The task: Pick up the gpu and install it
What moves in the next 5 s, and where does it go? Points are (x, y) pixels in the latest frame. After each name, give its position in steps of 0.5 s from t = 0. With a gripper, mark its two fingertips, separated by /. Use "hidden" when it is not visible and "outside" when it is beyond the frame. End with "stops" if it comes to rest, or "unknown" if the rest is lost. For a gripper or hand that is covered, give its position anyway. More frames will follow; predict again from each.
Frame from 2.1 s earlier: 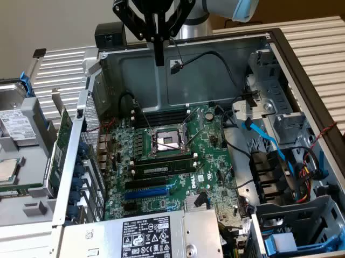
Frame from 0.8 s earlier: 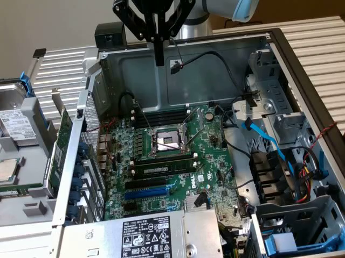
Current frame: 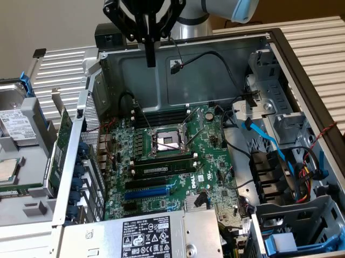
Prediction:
black two-finger gripper: (149, 67)/(154, 67) (137, 67)/(142, 67) (126, 68)/(130, 68) (114, 69)/(118, 68) (111, 69)/(115, 68) (108, 70)/(112, 69) (103, 70)/(108, 69) (98, 71)/(102, 70) (90, 72)/(95, 71) (80, 73)/(85, 72) (67, 74)/(72, 73)

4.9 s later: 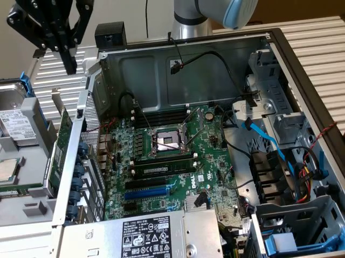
black two-finger gripper: (70, 74)/(74, 73) (59, 76)/(63, 74) (51, 77)/(56, 75) (49, 77)/(53, 76) (46, 77)/(50, 76) (43, 78)/(47, 76) (35, 81)/(39, 80) (31, 86)/(36, 85) (31, 92)/(36, 90) stops

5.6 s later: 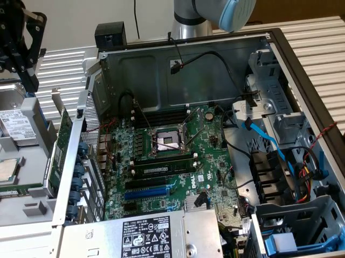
black two-finger gripper: (31, 92)/(36, 91) (30, 93)/(34, 91) (29, 93)/(33, 91) (27, 93)/(32, 92) (26, 94)/(30, 92) (23, 94)/(32, 92) (21, 95)/(33, 91) (19, 96)/(35, 91) (16, 97)/(37, 90) (16, 101)/(38, 94) (17, 110)/(38, 103)

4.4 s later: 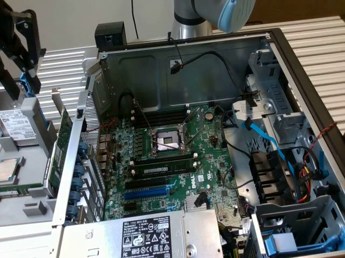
black two-finger gripper: (16, 99)/(38, 92) (16, 108)/(38, 101) (17, 117)/(39, 110) (18, 125)/(40, 118) (20, 130)/(42, 123) (22, 134)/(44, 128) (24, 137)/(46, 132) (27, 141)/(47, 137) (29, 145)/(49, 140) (32, 148)/(51, 143) (34, 150)/(53, 146)

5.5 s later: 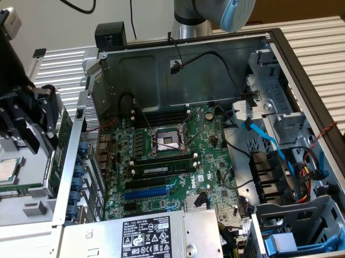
black two-finger gripper: (36, 153)/(56, 149) (38, 155)/(57, 150) (40, 156)/(58, 152) stops

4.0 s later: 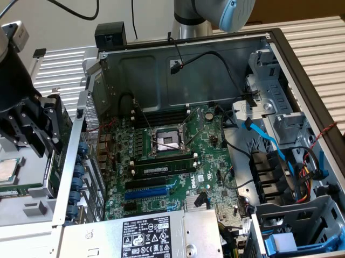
black two-finger gripper: (42, 156)/(60, 153) (42, 157)/(60, 153) (42, 157)/(60, 153) (42, 157)/(60, 154) (42, 158)/(61, 155) (43, 160)/(61, 157) (44, 162)/(62, 159) (45, 163)/(63, 160) (46, 165)/(63, 161) stops

